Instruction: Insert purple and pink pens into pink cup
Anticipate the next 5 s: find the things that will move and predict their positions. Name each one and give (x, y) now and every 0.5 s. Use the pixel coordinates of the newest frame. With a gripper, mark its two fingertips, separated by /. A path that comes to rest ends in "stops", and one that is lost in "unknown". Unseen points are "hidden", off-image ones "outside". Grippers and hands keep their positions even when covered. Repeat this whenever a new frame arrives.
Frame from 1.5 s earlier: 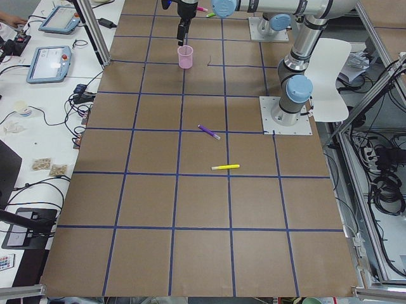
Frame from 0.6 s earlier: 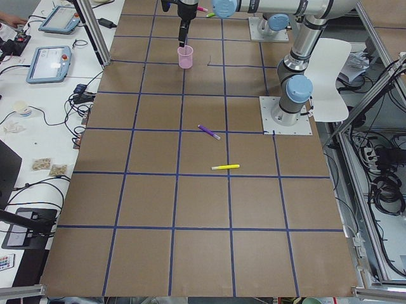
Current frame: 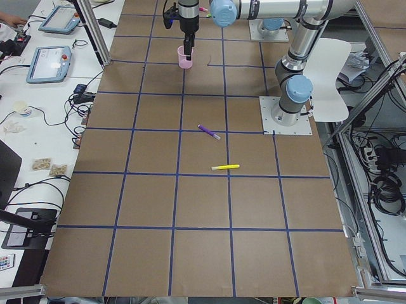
purple pen: (209, 132) (209, 132) (209, 132) (209, 132) (209, 132) (209, 132) (208, 133) (206, 133) (204, 134) (200, 131) (195, 127)
robot's left gripper: (189, 61)/(192, 49) (197, 97)/(201, 84) (199, 119)/(204, 106) (199, 129)/(206, 116) (199, 132)/(206, 119) (199, 133)/(206, 120) (200, 133)/(205, 124) (201, 132)/(203, 130) (197, 131)/(198, 129) (193, 129)/(195, 127) (187, 124)/(188, 122)
robot's right gripper: outside outside outside outside outside/(188, 2) (199, 4)/(192, 8) (200, 7)/(193, 11) (200, 8)/(195, 11) (198, 8)/(196, 9) outside outside

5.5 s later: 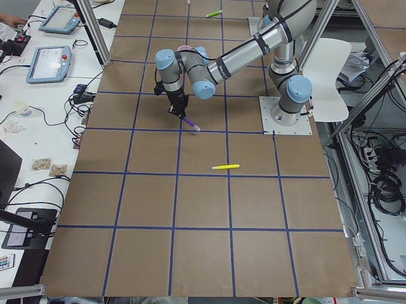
purple pen: (190, 123) (187, 116) (185, 109) (182, 103) (181, 99) (180, 98) (179, 96) (174, 81) (173, 65) (173, 49) (175, 41)
pink pen: hidden hidden (186, 27) hidden hidden hidden hidden (185, 56) stops
robot's left gripper: (182, 119)/(184, 117) (178, 110)/(180, 108) (176, 103)/(178, 101) (175, 101)/(177, 99) (173, 93)/(174, 91) (172, 92)/(174, 90) (172, 90)/(173, 88) (166, 76)/(168, 74) (164, 52)/(166, 50) (165, 38)/(166, 35) (170, 38)/(171, 35)
robot's right gripper: outside (190, 11)/(187, 11) (188, 22)/(185, 22) (191, 29)/(188, 29) (193, 36)/(190, 36) (192, 37)/(189, 37) (195, 36)/(182, 35) (189, 6)/(176, 2) outside outside outside

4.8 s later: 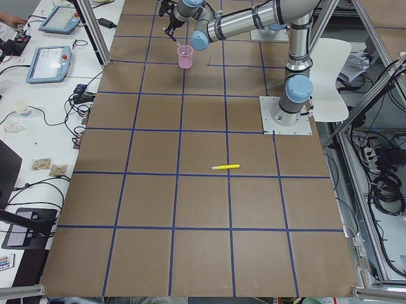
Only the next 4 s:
purple pen: (174, 39) (177, 43) (181, 47) (183, 51) stops
robot's left gripper: (167, 35)/(168, 33) (175, 40)/(176, 38) (176, 43)/(177, 41) (176, 48)/(178, 43) (169, 44)/(174, 32) (171, 41)/(175, 27) (187, 46)/(190, 33) (184, 49)/(187, 37) (183, 49)/(187, 37)

